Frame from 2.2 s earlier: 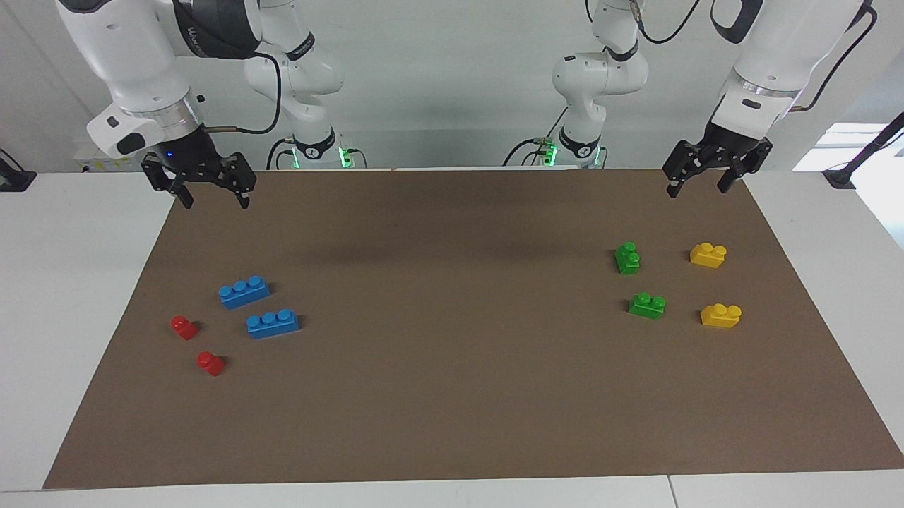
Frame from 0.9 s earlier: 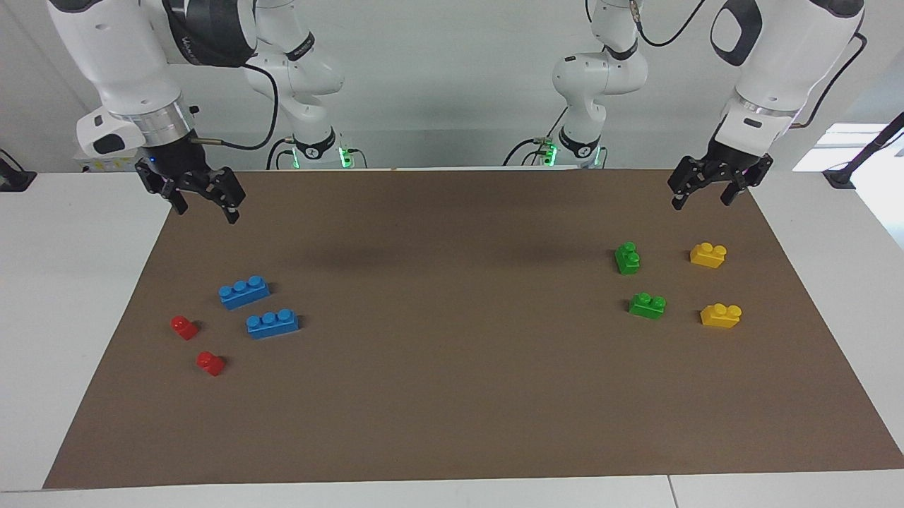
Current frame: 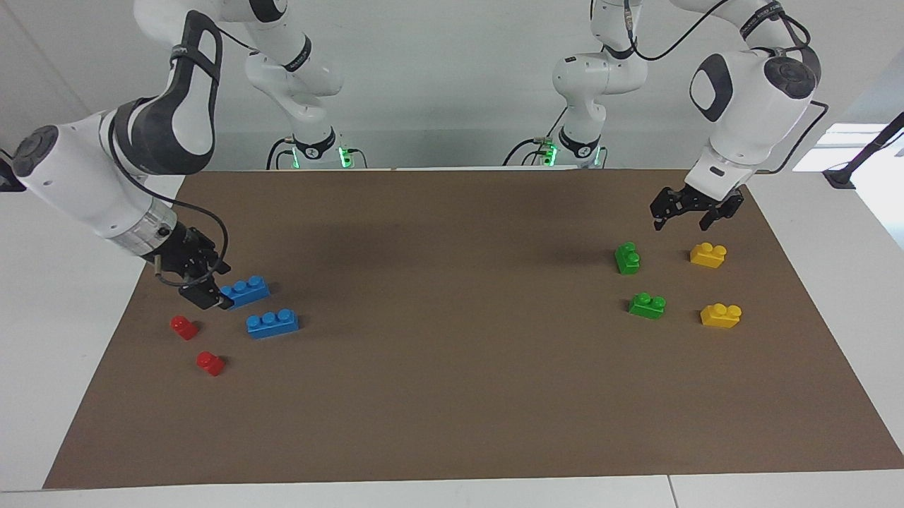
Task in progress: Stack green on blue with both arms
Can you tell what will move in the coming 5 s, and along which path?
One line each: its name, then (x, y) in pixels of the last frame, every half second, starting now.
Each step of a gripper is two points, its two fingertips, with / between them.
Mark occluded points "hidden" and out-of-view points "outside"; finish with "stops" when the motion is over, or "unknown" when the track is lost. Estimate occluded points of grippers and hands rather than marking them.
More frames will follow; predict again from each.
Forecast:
long blue brick: (273, 325) (273, 325) (273, 325) (273, 325) (273, 325) (273, 324) (279, 319) (315, 313) (395, 301) (435, 297) (454, 300)
green brick: (627, 258) (627, 258) (627, 258) (627, 258) (627, 258) (627, 258) (631, 257) (644, 250) (638, 241) (600, 236) (567, 236)
robot's left gripper: (660, 227)/(702, 227) (653, 236)/(693, 237) (642, 249)/(680, 250) (633, 255)/(670, 257) (619, 256)/(655, 258) (611, 257)/(646, 258) (616, 259)/(634, 259) (640, 247)/(654, 246) (627, 242)/(637, 236) (593, 242)/(598, 233) (563, 242)/(563, 231)
robot's right gripper: (227, 274)/(230, 305) (238, 294)/(239, 328) (248, 298)/(250, 332) (253, 304)/(255, 336) (254, 308)/(255, 340) (257, 313)/(256, 339) (259, 320)/(260, 333) (292, 314)/(294, 327) (384, 303)/(386, 316) (419, 296)/(421, 309) (440, 297)/(441, 310)

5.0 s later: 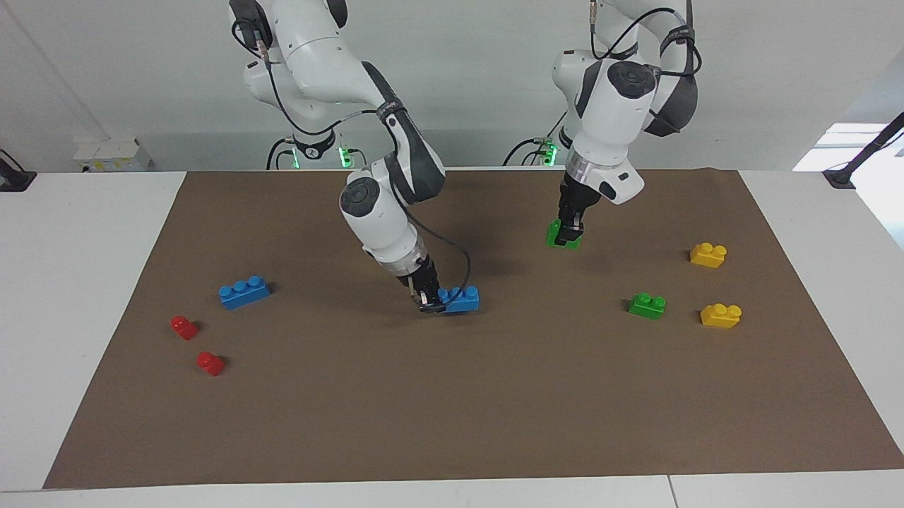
green brick: (564, 236) (523, 252) (488, 272) (476, 286) (462, 289) (460, 292) (458, 296) stops
robot's left gripper: (560, 244)/(560, 232) (521, 261)/(517, 249) (486, 280)/(482, 268) (476, 296)/(471, 284) (461, 297)/(456, 285) (458, 301)/(454, 289) (457, 305)/(452, 293) (456, 306)/(451, 294) (455, 308)/(452, 296) (455, 309)/(452, 297) (467, 321)/(461, 301)

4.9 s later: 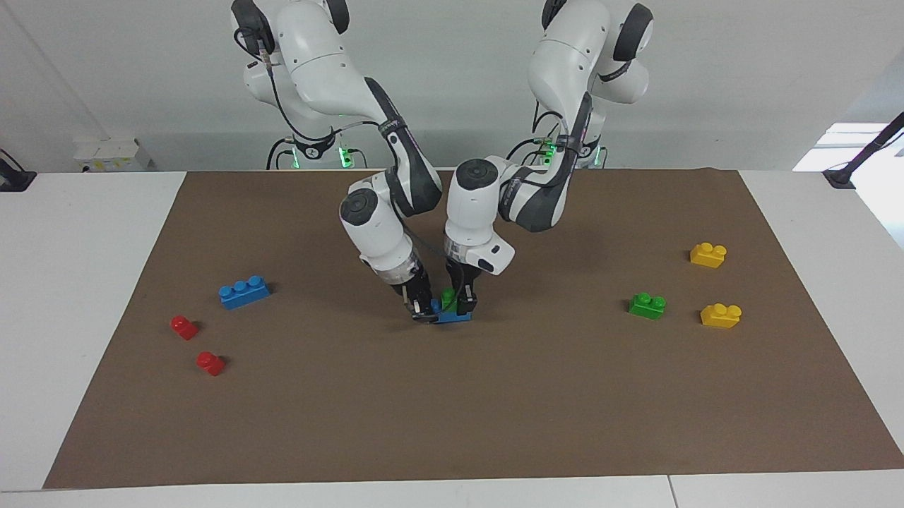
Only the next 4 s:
robot's left gripper: (460, 313)/(456, 299) (483, 327)/(472, 296) (540, 292)/(533, 258) (623, 253)/(632, 221) (645, 205)/(682, 189) (644, 195)/(683, 182) (648, 202)/(692, 195) (657, 207)/(701, 200) (661, 203)/(708, 199)
robot's right gripper: (433, 309)/(434, 321) (432, 309)/(433, 321) (426, 302)/(427, 329) (399, 301)/(397, 333) (334, 288)/(341, 321) (281, 242)/(308, 261) (231, 209)/(278, 212) (214, 201)/(262, 203) (212, 199)/(261, 202)

